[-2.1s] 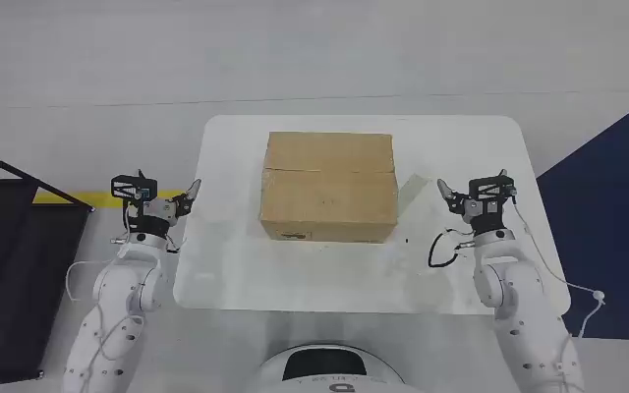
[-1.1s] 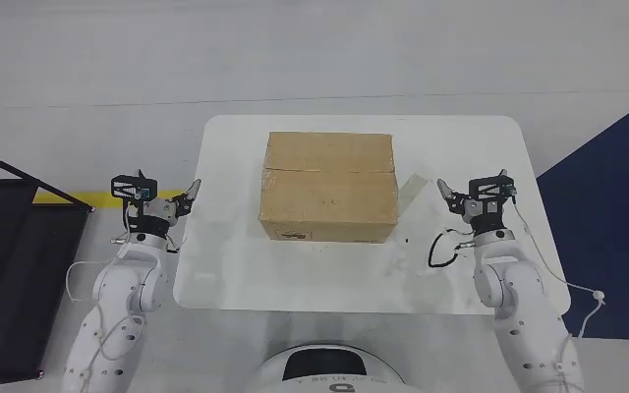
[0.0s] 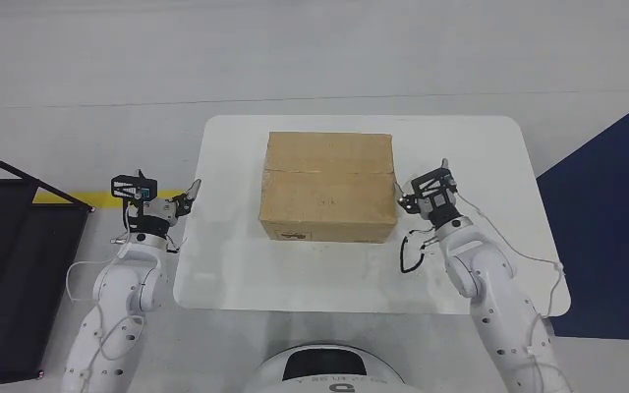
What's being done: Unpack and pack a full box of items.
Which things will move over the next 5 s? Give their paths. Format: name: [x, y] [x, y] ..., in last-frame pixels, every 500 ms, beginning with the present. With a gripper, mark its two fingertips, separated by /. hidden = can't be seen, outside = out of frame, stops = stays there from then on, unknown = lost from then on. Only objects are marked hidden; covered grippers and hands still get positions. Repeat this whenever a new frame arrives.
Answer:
right gripper: [394, 182]/[445, 159] [395, 182]/[451, 158] [395, 204]/[439, 166] [393, 203]/[432, 165] [392, 202]/[425, 163] [390, 201]/[418, 162] [390, 205]/[413, 166] [389, 209]/[408, 170] [391, 207]/[409, 169] stops

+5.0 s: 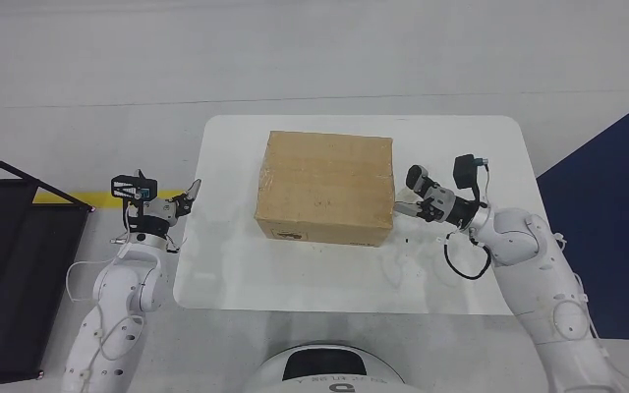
brown cardboard box: [326, 188] [322, 188] [318, 189] [318, 189] [318, 189] [318, 189] [318, 189] [318, 189] [318, 190] [315, 195] [312, 201]
left gripper: [139, 169]/[200, 180] [139, 169]/[200, 180] [139, 169]/[200, 180] [139, 169]/[200, 180] [138, 169]/[199, 180] [136, 171]/[197, 180] [119, 175]/[179, 182] [118, 175]/[177, 185] [142, 173]/[197, 189] [169, 176]/[218, 202] [196, 179]/[239, 214]
right gripper: [393, 204]/[412, 168] [391, 210]/[399, 174] [390, 215]/[387, 181] [392, 213]/[378, 188] [393, 209]/[379, 185] [405, 195]/[389, 170] [393, 190]/[390, 165] [382, 188]/[400, 169] [372, 200]/[389, 182] [378, 226]/[381, 205] [384, 252]/[373, 229]

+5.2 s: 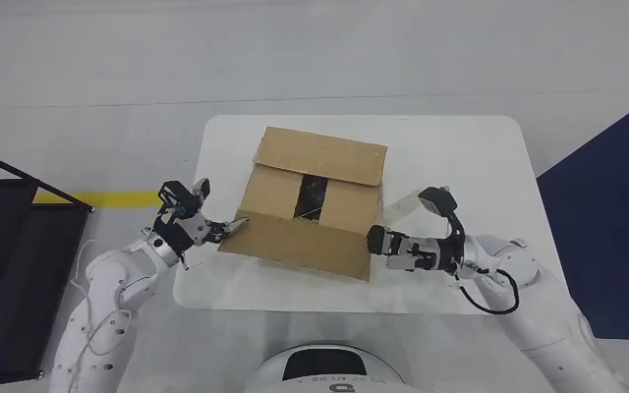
thin metal rod: [322, 207] [322, 207] [322, 207] [322, 207] [322, 207] [324, 205] [328, 200] [331, 196] stops
left gripper: [206, 180]/[248, 219] [217, 204]/[251, 253] [209, 202]/[245, 248] [202, 195]/[240, 239] stops
right gripper: [386, 262]/[370, 238] [396, 242]/[385, 217] [401, 228]/[395, 204] [389, 213]/[403, 189] [370, 199]/[410, 174] [367, 181]/[414, 160] [366, 153]/[420, 140] [351, 139]/[408, 126] [360, 179]/[412, 158] [361, 180]/[410, 153] [356, 168]/[402, 139]

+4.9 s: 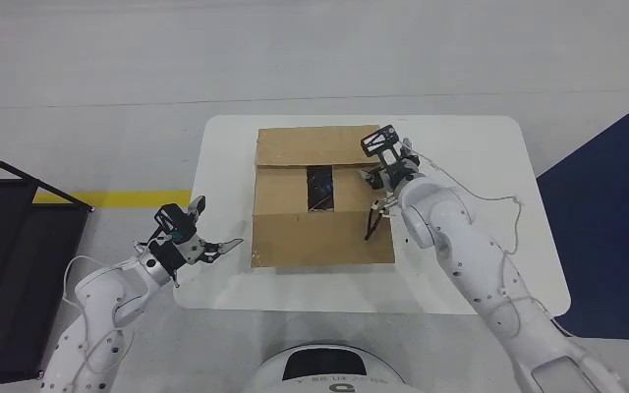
brown cardboard box: [321, 198] [321, 193] [321, 187] [321, 182] [321, 182] [321, 182] [317, 181] [312, 181] [309, 181] stops
left gripper: [203, 196]/[242, 240] [203, 196]/[242, 240] [203, 196]/[242, 240] [203, 196]/[242, 240] [203, 196]/[242, 240] [203, 196]/[242, 240] [150, 185]/[197, 216] [85, 172]/[141, 189] [140, 154]/[193, 185] [196, 136]/[245, 181] [266, 136]/[294, 188]
right gripper: [359, 171]/[407, 140] [344, 156]/[382, 137] [329, 141]/[357, 134] [313, 126]/[332, 131] [298, 143]/[318, 148] [283, 160]/[304, 166] [248, 154]/[273, 163] [209, 147]/[239, 161] [283, 130]/[296, 144] [357, 112]/[353, 128] [435, 121]/[418, 139]

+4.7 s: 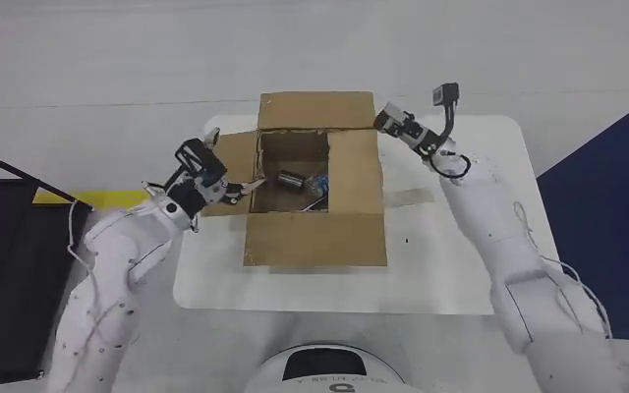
brown cardboard box: [306, 181] [305, 181] [305, 185] [305, 192] [305, 192] [306, 191] [311, 190] [315, 190] [316, 191] [319, 195] [319, 197]
clear plastic bottle with blue label: [330, 180] [330, 180] [330, 183] [329, 186] [329, 186] [329, 186] [329, 186] [329, 186] [329, 186] [333, 191] [335, 195]
dark metal cylinder: [291, 181] [291, 181] hidden hidden hidden hidden [285, 196] [285, 196] [285, 196] [290, 196] hidden
thin metal rod: [327, 196] [327, 196] hidden hidden hidden [326, 204] hidden hidden hidden hidden [330, 212]
round metal flange: hidden hidden hidden hidden hidden hidden hidden [347, 206] hidden hidden [348, 220]
left gripper: [218, 129]/[265, 180] [287, 143]/[307, 195] [306, 164]/[318, 213] [306, 174]/[319, 223] [311, 161]/[329, 209] [325, 128]/[347, 183] [370, 132]/[388, 183] [378, 121]/[399, 173] [365, 152]/[380, 199] [360, 167]/[367, 215] [310, 131]/[337, 178]
right gripper: [386, 105]/[375, 121] [453, 127]/[434, 146] [455, 129]/[435, 151] [435, 127]/[419, 151] [410, 134]/[399, 160] [417, 150]/[393, 174] [470, 161]/[428, 182] [510, 165]/[461, 179] [505, 153]/[458, 168] [508, 148]/[462, 164] [501, 131]/[462, 148]

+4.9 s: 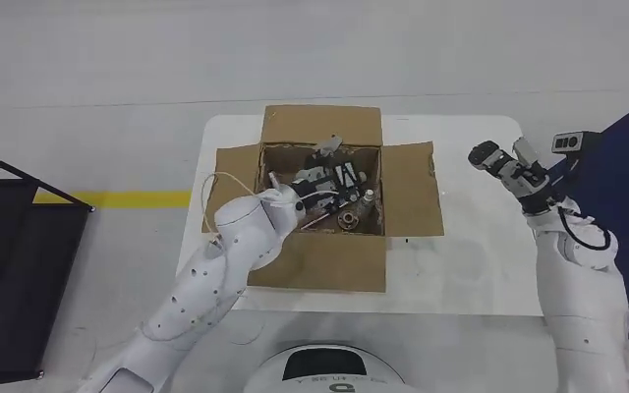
left gripper: [341, 138]/[361, 187] [187, 103]/[243, 141] stops
right gripper: [519, 139]/[472, 153] [430, 100]/[422, 125] [420, 97]/[413, 121] [420, 97]/[413, 121] [386, 119]/[399, 135] [363, 157]/[376, 160] [339, 196]/[353, 185] [344, 204]/[358, 195] [355, 206]/[368, 198] [358, 207]/[370, 198] [359, 210]/[362, 199]

